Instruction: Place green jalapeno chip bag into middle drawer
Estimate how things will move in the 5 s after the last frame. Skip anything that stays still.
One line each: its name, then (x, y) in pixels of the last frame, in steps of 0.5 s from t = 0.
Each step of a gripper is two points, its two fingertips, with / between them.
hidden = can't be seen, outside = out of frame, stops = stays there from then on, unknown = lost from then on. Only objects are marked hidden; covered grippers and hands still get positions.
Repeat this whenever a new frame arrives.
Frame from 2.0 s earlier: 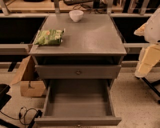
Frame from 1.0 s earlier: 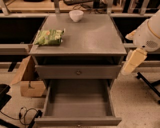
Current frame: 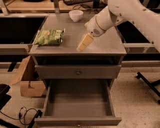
green jalapeno chip bag: (49, 37) (49, 37) (49, 37) (49, 37) (50, 36) (50, 36) (50, 35) (51, 35) (54, 33) (64, 28) (73, 22)
robot gripper with yellow fingers: (79, 51)/(79, 48) (77, 49)/(77, 46) (71, 43)/(71, 41) (64, 40)/(64, 37) (56, 41)/(57, 37) (49, 42)/(51, 37) (47, 41)/(48, 37) (49, 39)/(50, 36) (53, 37)/(54, 34) (61, 30)/(62, 28) (69, 24)/(70, 22)

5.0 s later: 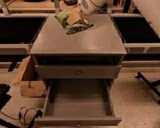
green jalapeno chip bag: (73, 22) (66, 31) (56, 57) (64, 84) (65, 80) (64, 69) (64, 67) (67, 80) (70, 89) (72, 96) (71, 102)
robot gripper with yellow fingers: (69, 24)/(70, 22) (59, 33)/(61, 31) (48, 59)/(50, 56) (58, 86)/(59, 83) (58, 81)/(60, 79) (57, 71)/(58, 69) (57, 69)/(58, 67) (61, 82)/(63, 79) (65, 90)/(66, 88) (68, 97)/(69, 95) (67, 103)/(68, 101)

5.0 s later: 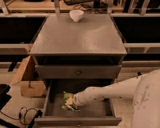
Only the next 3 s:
green jalapeno chip bag: (71, 102) (71, 103) (71, 103) (71, 106) stops
robot gripper with yellow fingers: (67, 103)/(68, 101) (67, 104)/(68, 102) (66, 104)/(67, 102) (61, 104)/(63, 102) (60, 104)/(62, 102) (62, 100)/(64, 98) (68, 88)/(70, 85)

